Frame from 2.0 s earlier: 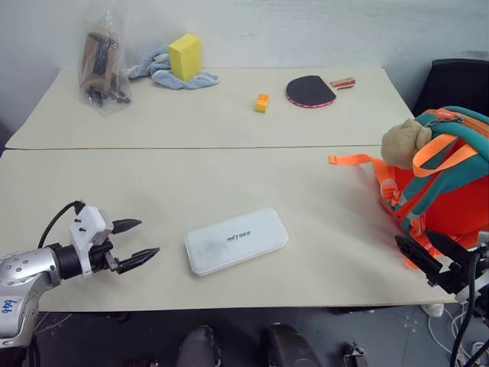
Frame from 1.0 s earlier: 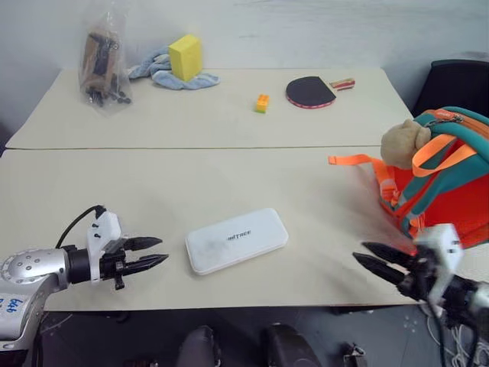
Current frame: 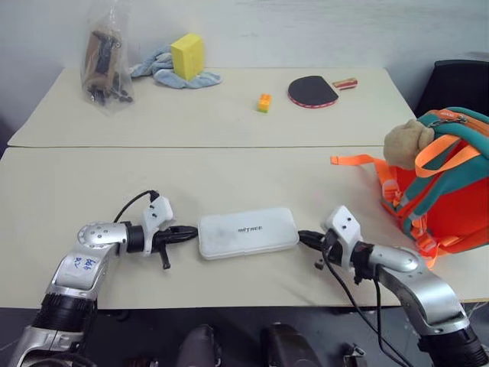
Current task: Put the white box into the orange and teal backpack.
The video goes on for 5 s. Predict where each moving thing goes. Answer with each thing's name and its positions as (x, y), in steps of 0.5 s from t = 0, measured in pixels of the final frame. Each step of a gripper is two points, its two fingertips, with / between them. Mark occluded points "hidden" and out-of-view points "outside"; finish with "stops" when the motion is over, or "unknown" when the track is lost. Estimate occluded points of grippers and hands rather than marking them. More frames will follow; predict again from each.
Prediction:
white box: (248, 232) (251, 229) (252, 228) (251, 224) (251, 220) (249, 220) (254, 219) (260, 219) (260, 216) (258, 208) (274, 194)
left gripper: (198, 229)/(198, 233) (200, 223)/(202, 225) (203, 224)/(206, 223) (209, 225)/(215, 223) (215, 226)/(223, 223) (210, 225)/(218, 223) (222, 219)/(230, 218) (233, 213)/(241, 213) (242, 216)/(251, 215) (239, 209)/(244, 208) (251, 199)/(257, 197)
right gripper: (297, 235)/(299, 232) (300, 234)/(301, 230) (303, 235)/(305, 232) (302, 235)/(305, 232) (302, 236)/(304, 233) (302, 235)/(305, 232) (304, 233)/(306, 230) (305, 232)/(307, 228) (303, 231)/(306, 227) (305, 236)/(307, 233) (374, 265)/(410, 253)

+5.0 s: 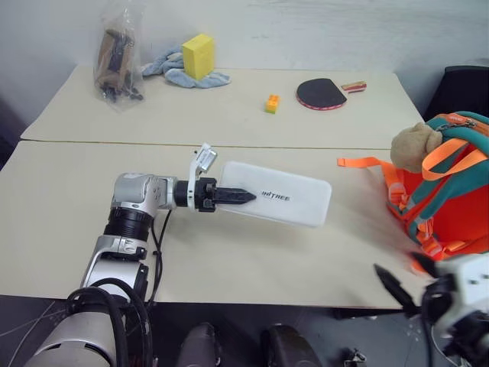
white box: (274, 194) (283, 167) (273, 149) (263, 117) (273, 119) (277, 148) (275, 128) hidden hidden hidden hidden
orange and teal backpack: (449, 182) (449, 182) (448, 183) (416, 191) (376, 211) (380, 215) (387, 198) (381, 201) (375, 203) (367, 206) (368, 203)
beige plush bear keychain: (406, 144) (406, 144) (406, 146) (345, 171) (319, 200) (322, 222) (333, 182) (324, 189) (314, 197) (304, 202) (303, 190)
left gripper: (251, 199)/(257, 197) (260, 177)/(265, 174) (253, 160)/(258, 158) (241, 132)/(246, 129) (236, 136)/(241, 135) (247, 158)/(250, 161) (248, 137)/(251, 141) (275, 145)/(273, 157) (302, 153)/(294, 173) (307, 151)/(291, 187) (296, 142)/(279, 188)
right gripper: (374, 265)/(410, 253) (409, 191)/(451, 191) (391, 180)/(423, 179) (345, 207)/(360, 198) (357, 240)/(367, 231) (356, 248)/(366, 238) (378, 206)/(386, 200) (363, 214)/(371, 208) (347, 222)/(356, 215) (332, 233)/(342, 225) (322, 226)/(333, 219)

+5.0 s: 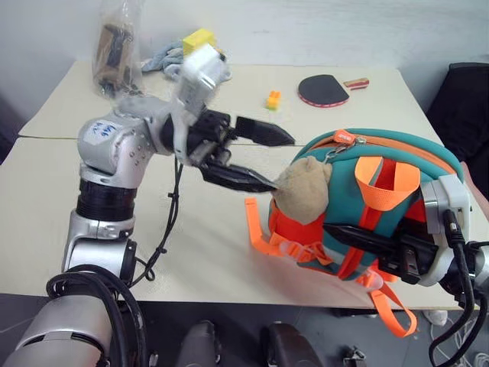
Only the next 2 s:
beige plush bear keychain: (303, 190) (314, 168) (316, 160) (278, 147) (253, 192)
left gripper: (296, 142)/(279, 188) (316, 150)/(319, 196) (308, 154)/(311, 174) (267, 141)/(268, 158) (244, 185)/(244, 200)
right gripper: (322, 226)/(333, 219) (320, 213)/(331, 206) (328, 222)/(338, 214) (342, 229)/(352, 221) (345, 232)/(355, 225)

